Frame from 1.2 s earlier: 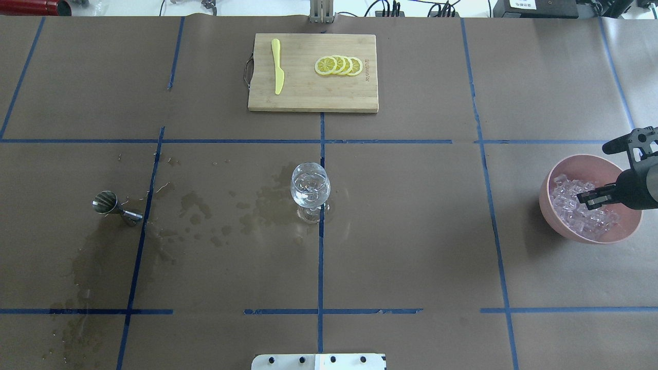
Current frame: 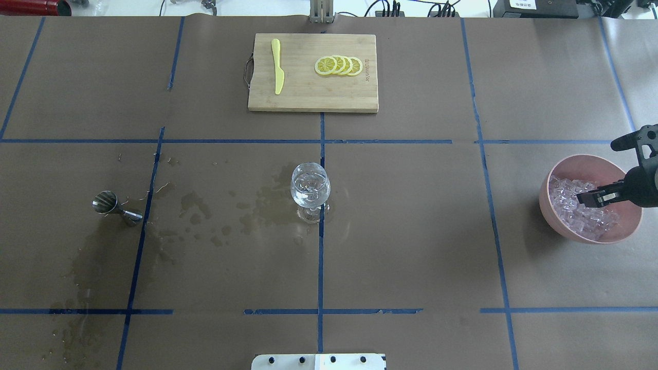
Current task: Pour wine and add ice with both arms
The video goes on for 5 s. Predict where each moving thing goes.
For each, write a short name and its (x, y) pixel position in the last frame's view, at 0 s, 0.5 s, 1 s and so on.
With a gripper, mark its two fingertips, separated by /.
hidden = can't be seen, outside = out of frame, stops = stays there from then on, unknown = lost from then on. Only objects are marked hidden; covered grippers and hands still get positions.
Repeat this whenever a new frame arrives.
clear ice cube: (597, 214) (597, 214) (597, 214) (597, 214) (597, 214) (597, 214) (597, 208) (589, 181) (520, 141) (411, 134) (323, 163)
robot's right gripper: (577, 199)/(595, 192) (586, 208)/(602, 199) (589, 216)/(601, 204) (591, 218)/(602, 207) (592, 221)/(603, 210) (593, 218)/(598, 213) (595, 215)/(600, 210) (586, 189)/(592, 184) (527, 136)/(535, 133) (411, 135)/(420, 133) (329, 169)/(340, 167)

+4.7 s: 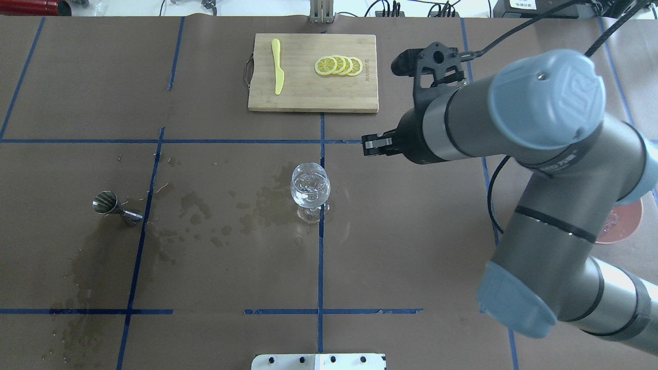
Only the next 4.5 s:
clear ice cube: (365, 145) (299, 173) (290, 178) (287, 181) (285, 184) hidden (309, 187) stops
robot's right gripper: (370, 149)/(380, 148) (315, 175)/(326, 173) (305, 177)/(315, 175) (305, 180)/(315, 178) (299, 183)/(323, 178) (297, 177)/(345, 167) (375, 125)/(420, 112) (516, 95)/(555, 73) (631, 129)/outside outside

